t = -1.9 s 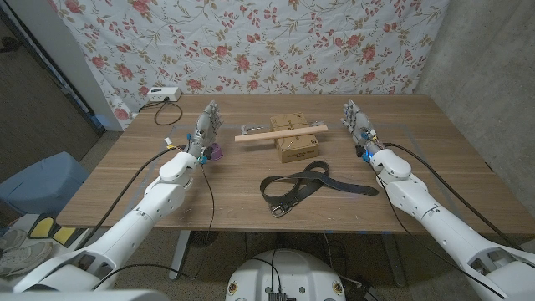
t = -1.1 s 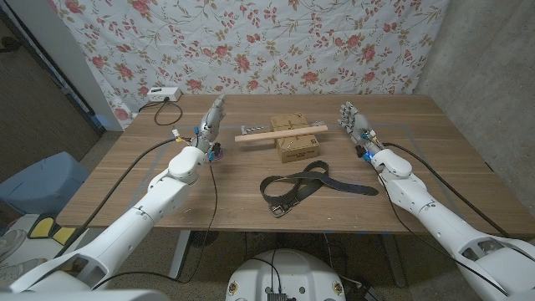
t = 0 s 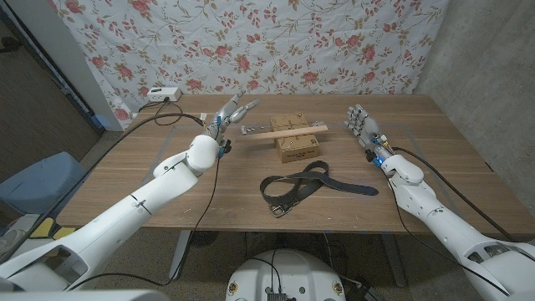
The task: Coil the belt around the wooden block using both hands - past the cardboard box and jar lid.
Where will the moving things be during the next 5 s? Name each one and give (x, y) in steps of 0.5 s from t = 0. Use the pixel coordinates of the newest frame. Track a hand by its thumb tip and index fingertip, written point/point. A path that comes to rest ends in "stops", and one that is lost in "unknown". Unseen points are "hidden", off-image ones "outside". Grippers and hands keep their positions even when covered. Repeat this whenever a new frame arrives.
left robot hand: (258, 101)/(243, 91) (267, 111)/(256, 95) (270, 119)/(262, 102) (272, 127)/(268, 108) (275, 134)/(271, 116) (276, 137)/(272, 121) stops
right robot hand: (346, 124)/(358, 105) (348, 126)/(361, 108) (349, 128)/(362, 110) (350, 129)/(364, 112) (351, 130)/(366, 113) stops

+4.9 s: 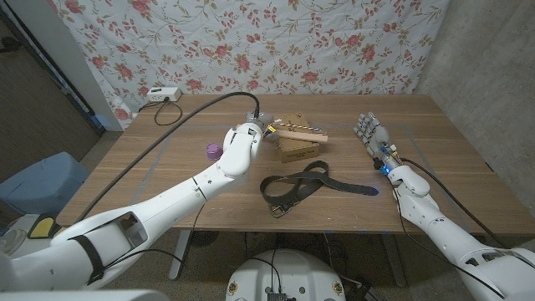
left robot hand: (274, 140)/(272, 126) (276, 136)/(276, 121) (277, 133)/(280, 115) (275, 131)/(278, 113) (270, 129)/(276, 112) (262, 129)/(275, 115) (260, 133)/(273, 119) (264, 135)/(275, 122) (268, 134)/(278, 123) (267, 138)/(275, 126) (265, 142)/(270, 129)

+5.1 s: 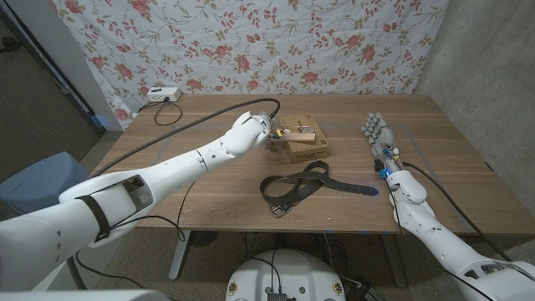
wooden hanger with metal clips: (269, 135) (269, 137) (267, 135) (270, 121) (271, 110) (274, 108) (278, 107) (281, 106) (283, 104) stops
left robot hand: (265, 143)/(269, 130) (266, 145)/(269, 131) (267, 144)/(267, 130) (267, 132)/(266, 119) (270, 123)/(267, 110) (278, 120)/(273, 105) (284, 120)/(278, 104) (287, 119)/(281, 103) (288, 118)/(284, 102) stops
right robot hand: (362, 129)/(377, 113) (365, 129)/(380, 114) (364, 127)/(379, 112) (364, 126)/(377, 110) (365, 125)/(375, 109) (368, 127)/(372, 111) (364, 128)/(366, 117) (353, 136)/(358, 127) (342, 149)/(349, 138) (333, 160)/(342, 147) (331, 170)/(341, 155)

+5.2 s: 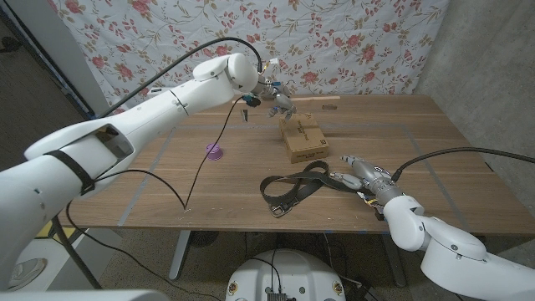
wooden hanger with metal clips: (284, 101) (285, 101) (285, 102) (284, 103) (282, 103) (285, 104) (291, 105) (296, 107) (303, 110) (308, 115) (308, 120)
black leather belt: (308, 186) (308, 186) (307, 186) (307, 186) (306, 185) (308, 175) (312, 164) (316, 152) (319, 139) (323, 127) (328, 117)
left robot hand: (288, 115)/(285, 100) (289, 115)/(286, 100) (289, 116)/(285, 100) (287, 117)/(284, 100) (285, 118)/(283, 101) (288, 119)/(286, 102) (293, 120)/(291, 103) (298, 121)/(296, 105) (306, 125)/(303, 108) (311, 131)/(307, 114) (309, 136)/(307, 120)
right robot hand: (330, 175)/(342, 158) (328, 182)/(339, 165) (327, 185)/(335, 170) (327, 183)/(330, 172) (329, 174)/(332, 166) (342, 149)/(346, 143) (352, 126)/(355, 119) (358, 104)/(361, 96) (355, 81)/(358, 73) (354, 57)/(359, 49) (365, 39)/(369, 33)

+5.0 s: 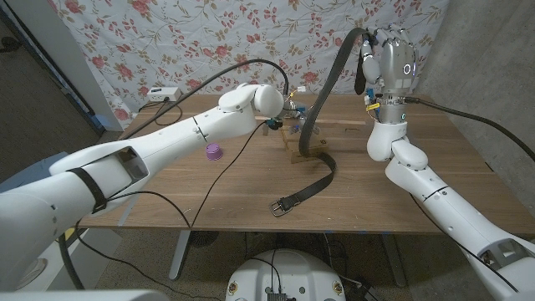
wooden hanger with metal clips: (308, 120) (308, 123) (311, 121) (313, 118) (312, 108) (308, 100) (305, 93) (305, 87) (304, 87) (305, 90) (306, 93)
black leather belt: (328, 117) (336, 111) (336, 113) (336, 115) (333, 125) (330, 135) (328, 140) (330, 141) (332, 144) (337, 147) (342, 150)
left robot hand: (309, 136)/(307, 120) (309, 137)/(307, 121) (313, 134)/(309, 119) (316, 130)/(310, 116) (317, 121)/(309, 107) (314, 112)/(305, 99) (310, 103)/(301, 91) (310, 95)/(301, 85) (310, 95)/(302, 85) (311, 98)/(303, 88) (311, 101)/(304, 90)
right robot hand: (365, 39)/(369, 33) (381, 27)/(385, 22) (374, 30)/(376, 23) (367, 36)/(367, 28) (360, 59)/(359, 52) (351, 84)/(350, 76) (348, 108)/(349, 101) (354, 129)/(360, 125) (359, 134)/(368, 131) (362, 126)/(371, 121) (366, 117)/(375, 111)

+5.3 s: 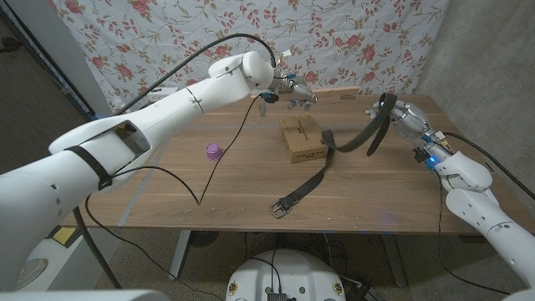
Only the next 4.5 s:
wooden hanger with metal clips: (306, 94) (309, 99) (313, 105) (314, 107) (314, 109) (318, 100) (319, 89) (312, 81) (307, 77) (304, 73)
black leather belt: (344, 151) (344, 147) (337, 132) (335, 115) (336, 110) (334, 120) (333, 133) (328, 129) (327, 128) (330, 125)
left robot hand: (311, 103)/(304, 92) (314, 111)/(308, 97) (318, 117)/(312, 103) (318, 120)/(313, 105) (318, 118)/(313, 106) (322, 105)/(312, 98) (320, 93)/(310, 88) (315, 85)/(305, 80) (311, 81)/(301, 77) (309, 78)/(299, 72)
right robot hand: (368, 112)/(377, 105) (364, 101)/(370, 93) (360, 77)/(365, 69) (364, 46)/(369, 38) (368, 30)/(373, 23) (355, 54)/(359, 48) (354, 86)/(359, 79) (355, 107)/(362, 102) (362, 127)/(369, 124) (369, 145)/(373, 139)

